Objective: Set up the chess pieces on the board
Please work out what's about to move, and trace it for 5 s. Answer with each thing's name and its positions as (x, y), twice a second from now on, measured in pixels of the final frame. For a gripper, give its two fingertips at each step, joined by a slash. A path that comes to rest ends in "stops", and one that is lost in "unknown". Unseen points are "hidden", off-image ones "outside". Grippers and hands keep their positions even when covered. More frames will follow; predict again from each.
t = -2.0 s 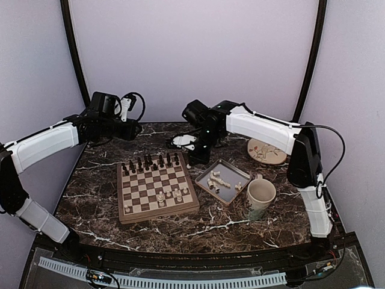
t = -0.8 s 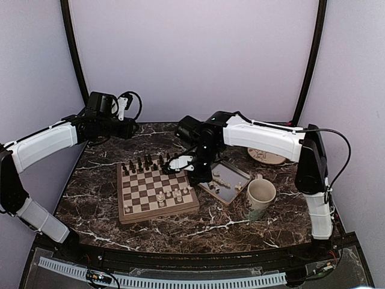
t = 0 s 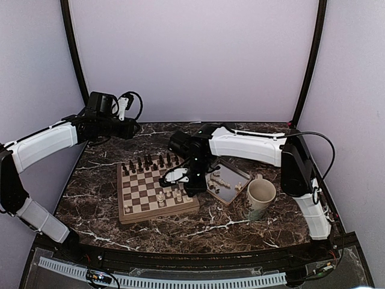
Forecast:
white pawn: (212, 175) (212, 175) (212, 175) (212, 175) (212, 175) (212, 175) (212, 175) (212, 172) (210, 169) (208, 168) hidden
robot's left gripper: (131, 126)/(139, 128) (133, 128)/(141, 130) (134, 129)/(142, 130) (135, 130)/(143, 131) (136, 131)/(144, 133) (137, 132)/(144, 134) (137, 133)/(145, 135) (138, 134)/(146, 135) (139, 135)/(147, 137) (139, 133)/(146, 134) (135, 130)/(143, 131)
robot's right gripper: (190, 196)/(190, 194) (189, 197)/(189, 194) (188, 198)/(188, 192) (191, 182)/(191, 175) (213, 167)/(215, 162) (212, 174)/(214, 169) (211, 174)/(212, 171) (211, 173)/(212, 171) (212, 168)/(212, 166) (196, 165)/(197, 163) (173, 173)/(174, 170)

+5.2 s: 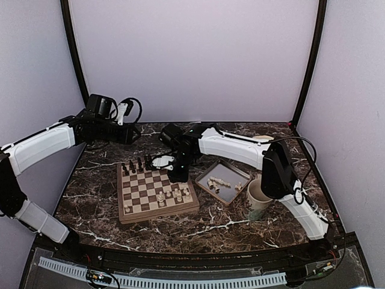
white pawn: hidden hidden (171, 182) (171, 182) (171, 182) (171, 182) hidden (171, 178) (170, 177) (166, 179) (152, 193)
robot's left gripper: (132, 134)/(140, 135) (139, 149)/(146, 150) (162, 164)/(168, 168) (168, 176)/(173, 182) (169, 179)/(172, 183) (171, 179)/(173, 182) (170, 181)/(173, 184) (171, 179)/(172, 181) (173, 170)/(175, 172) (161, 174)/(163, 176) (151, 189)/(153, 191)
robot's right gripper: (172, 182)/(172, 179) (176, 182)/(177, 174) (197, 162)/(199, 156) (202, 161)/(204, 156) (202, 162)/(205, 157) (202, 162)/(205, 157) (202, 162)/(205, 157) (203, 160)/(206, 156) (205, 147)/(209, 144) (203, 154)/(206, 152) (203, 155)/(207, 152)

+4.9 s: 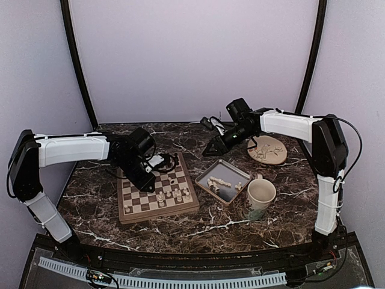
robot's left gripper: (151, 189)/(153, 190) (151, 194)/(153, 195) (152, 196)/(153, 198) (151, 196)/(154, 200) (148, 188)/(154, 193) (134, 163)/(142, 166) (135, 162)/(143, 165) (136, 163)/(144, 165) (137, 163)/(145, 165) stops
robot's right gripper: (203, 155)/(207, 152) (204, 156)/(207, 153) (204, 156)/(207, 153) (204, 156)/(207, 153) (203, 158)/(206, 155) (178, 172)/(182, 165) (169, 184)/(173, 176) (170, 185)/(174, 177) (171, 184)/(175, 178) (173, 181)/(177, 175) (175, 179)/(177, 176)

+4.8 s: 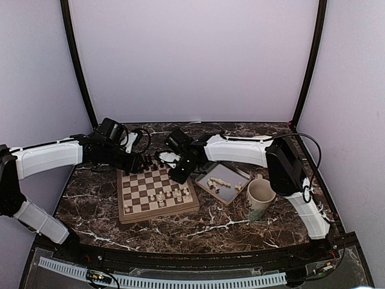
white pawn: hidden hidden (173, 164) (174, 163) hidden hidden (169, 166) (150, 179) (139, 192) (142, 196) (143, 199)
robot's left gripper: (138, 165)/(146, 167) (150, 162)/(157, 161) (166, 164)/(170, 160) (170, 164)/(173, 159) (171, 164)/(173, 160) (172, 163)/(173, 161) (165, 158)/(166, 157) (138, 168)/(140, 168) (137, 188)/(139, 189) (139, 193)/(142, 194) (142, 195)/(144, 196)
robot's right gripper: (174, 179)/(177, 176) (181, 176)/(183, 173) (176, 167)/(177, 165) (175, 164)/(176, 162) (175, 165)/(176, 162) (175, 165)/(176, 162) (187, 160)/(191, 154) (213, 157)/(216, 153) (217, 159)/(221, 154) stops

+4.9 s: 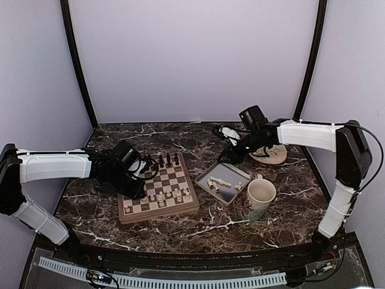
tall white chess piece: (223, 183) (223, 183) (223, 183) (223, 183) (223, 183) (223, 183) (221, 182) (220, 181) (219, 174) (217, 164) (215, 156)
robot's left gripper: (142, 195)/(144, 196) (142, 196)/(145, 197) (141, 196)/(145, 197) (138, 190)/(145, 193) (142, 141)/(164, 149) (161, 133)/(181, 137) (168, 137)/(183, 140) (168, 138)/(184, 140) (169, 142)/(184, 144) (178, 144)/(190, 142) (197, 159)/(205, 155)
robot's right gripper: (218, 160)/(222, 155) (218, 160)/(222, 155) (218, 160)/(222, 155) (220, 161)/(223, 155) (226, 152)/(229, 145) (227, 176)/(229, 170) (226, 182)/(228, 176) (226, 184)/(228, 179) (226, 184)/(227, 182) (225, 172)/(226, 169) (221, 163)/(223, 161)

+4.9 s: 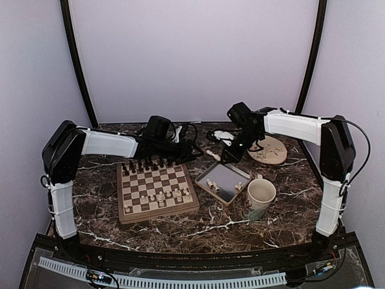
tall white chess piece: (215, 156) (213, 156) (211, 157) (209, 158) (186, 153) (154, 168) (141, 180) (140, 193) (147, 200) (151, 203) (152, 203)
robot's left gripper: (195, 158)/(203, 154) (204, 157)/(210, 152) (207, 156)/(211, 152) (209, 155)/(211, 154) (188, 144)/(190, 144) (153, 166)/(156, 167) (138, 176)/(141, 178) (138, 192)/(141, 194) (146, 195)/(149, 197) (150, 200)/(153, 203) (152, 200)/(155, 203)
robot's right gripper: (222, 163)/(223, 161) (220, 163)/(221, 161) (219, 163)/(220, 161) (222, 166)/(223, 164) (228, 172)/(229, 170) (227, 175)/(228, 173) (227, 174)/(228, 172) stops

